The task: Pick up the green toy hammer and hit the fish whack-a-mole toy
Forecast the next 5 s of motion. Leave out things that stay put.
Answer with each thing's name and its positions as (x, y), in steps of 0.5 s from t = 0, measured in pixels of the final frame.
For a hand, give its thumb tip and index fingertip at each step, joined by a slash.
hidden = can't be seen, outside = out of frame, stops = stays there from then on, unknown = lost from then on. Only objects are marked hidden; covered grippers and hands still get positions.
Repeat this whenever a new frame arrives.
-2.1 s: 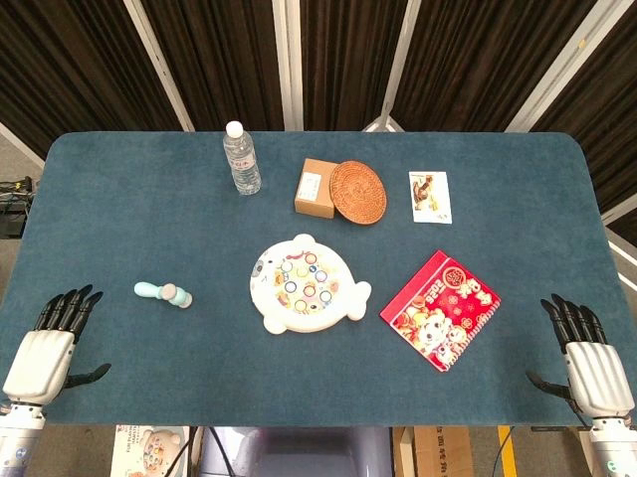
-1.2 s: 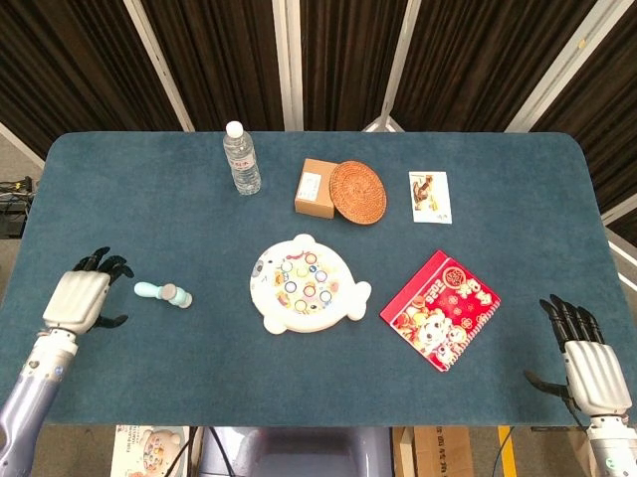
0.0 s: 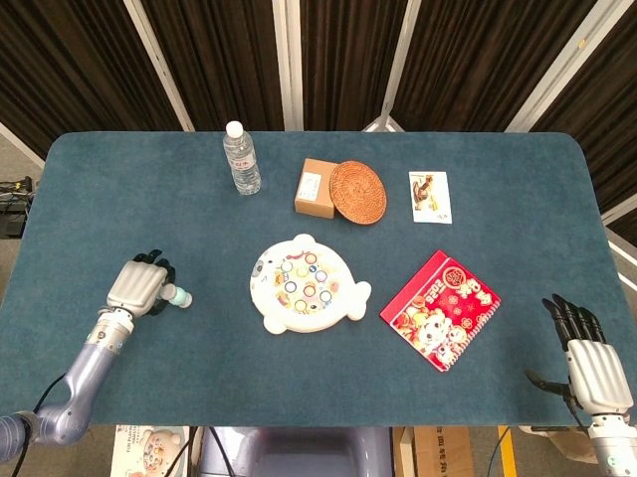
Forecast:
mint green toy hammer: (164, 294) (164, 294) (165, 291) (176, 279) (193, 263) (240, 247) (275, 250) (277, 255) (277, 255) (286, 253) (292, 259)
left robot hand: (166, 300)/(171, 282) (168, 301)/(173, 284) (168, 298)/(173, 283) (179, 287)/(182, 273) (196, 273)/(198, 258) (238, 257)/(245, 241) (270, 259)/(279, 242) (273, 264)/(281, 249) (274, 264)/(282, 249) (282, 262)/(291, 247) (288, 267)/(297, 252)

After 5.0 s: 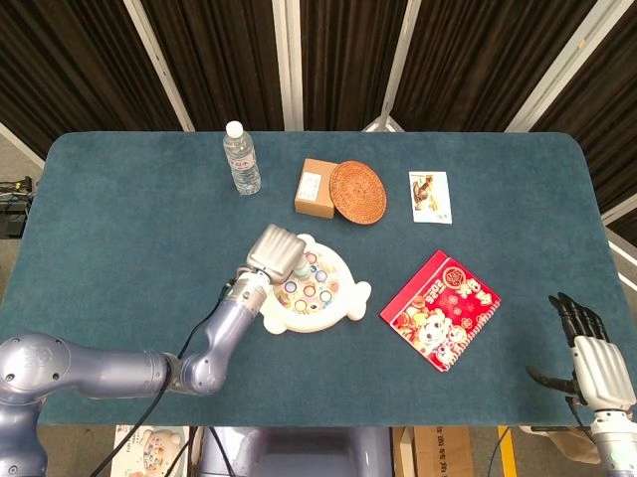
mint green toy hammer: (292, 259) (293, 261) (279, 250) (216, 269) (189, 286) (185, 293) (186, 296) (184, 300) stops
left robot hand: (288, 267)/(297, 252) (289, 269)/(298, 254) (277, 259)/(286, 243) (218, 281)/(223, 263) (192, 298)/(195, 279) (188, 305)/(192, 286) (189, 307)/(194, 288) (185, 310)/(191, 289) (184, 308)/(189, 287) (179, 309)/(189, 273) (152, 327)/(162, 268)

